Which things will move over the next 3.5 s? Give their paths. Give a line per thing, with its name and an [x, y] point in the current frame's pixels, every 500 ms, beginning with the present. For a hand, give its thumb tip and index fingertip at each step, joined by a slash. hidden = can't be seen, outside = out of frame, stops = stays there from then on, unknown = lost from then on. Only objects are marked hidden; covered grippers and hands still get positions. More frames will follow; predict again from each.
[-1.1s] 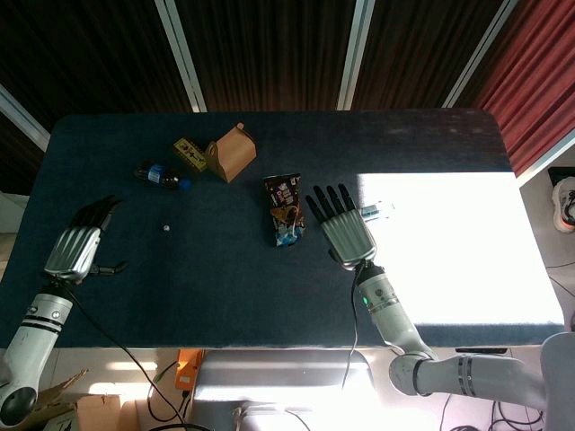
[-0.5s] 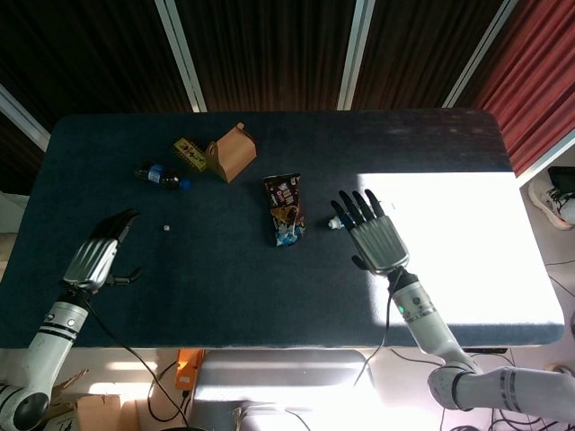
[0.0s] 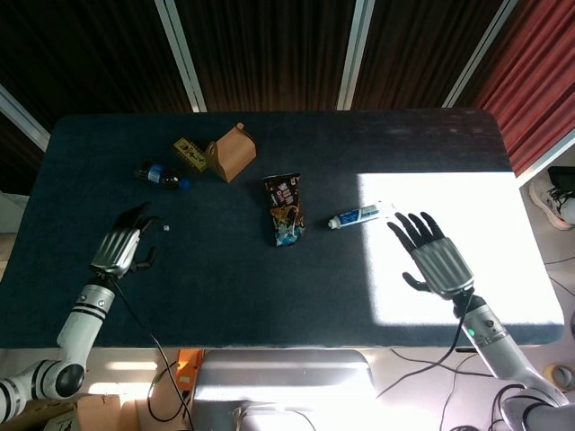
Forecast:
left robot hand: [154, 248]/[160, 218] [154, 242]/[164, 220] [159, 245]/[167, 224] [160, 247]/[168, 227] [161, 247]/[169, 228] [160, 248]/[168, 227] [164, 252]/[171, 230] [170, 260]/[181, 236]

